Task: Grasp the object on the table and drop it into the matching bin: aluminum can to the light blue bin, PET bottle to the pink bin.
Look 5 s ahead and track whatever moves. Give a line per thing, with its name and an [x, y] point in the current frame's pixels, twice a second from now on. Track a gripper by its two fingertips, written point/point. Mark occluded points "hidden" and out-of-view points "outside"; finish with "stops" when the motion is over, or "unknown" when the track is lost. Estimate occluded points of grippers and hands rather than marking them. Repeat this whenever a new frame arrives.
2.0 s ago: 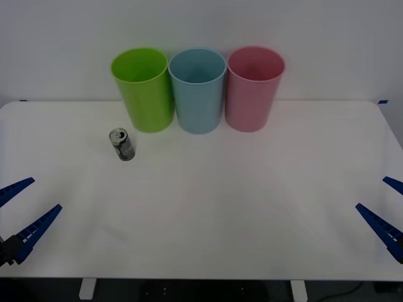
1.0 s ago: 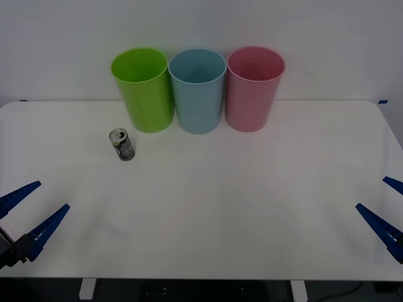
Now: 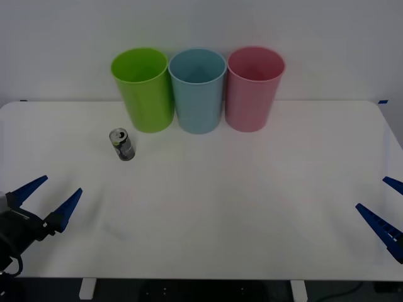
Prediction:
robot's left gripper: [79, 191]/[47, 179] [93, 180]/[63, 169] [107, 170]/[76, 162] [117, 161]/[87, 154] [130, 154]/[101, 147] [139, 146]/[111, 140] [145, 142]/[116, 136] [144, 142]/[118, 137] [132, 139]/[128, 138] [129, 139]/[127, 139] [125, 138]/[123, 137]

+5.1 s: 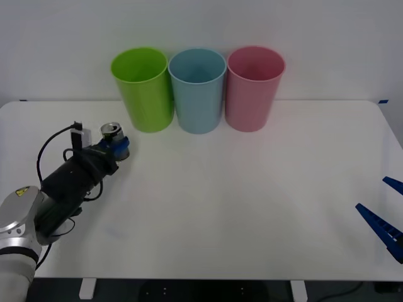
silver and black aluminum can: [116, 142] [109, 133] [108, 112] [116, 77] [138, 46] [162, 32] [184, 28] [192, 28] [193, 38] hidden hidden
robot's left gripper: [124, 136]/[122, 136] [118, 129]/[116, 128] [116, 106]/[114, 106] [125, 67]/[123, 66] [144, 35]/[142, 35] [174, 24]/[172, 24] [193, 21]/[191, 21] [196, 22]/[193, 22] [202, 23]/[188, 21] [214, 24]/[176, 21] [204, 20]/[167, 19]

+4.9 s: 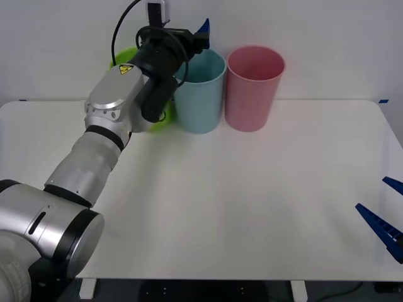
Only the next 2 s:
robot's left gripper: [205, 21]/[168, 19] [188, 25]/[154, 26] [156, 47]/[123, 45] [113, 80]/[79, 72] [70, 116]/[38, 101]

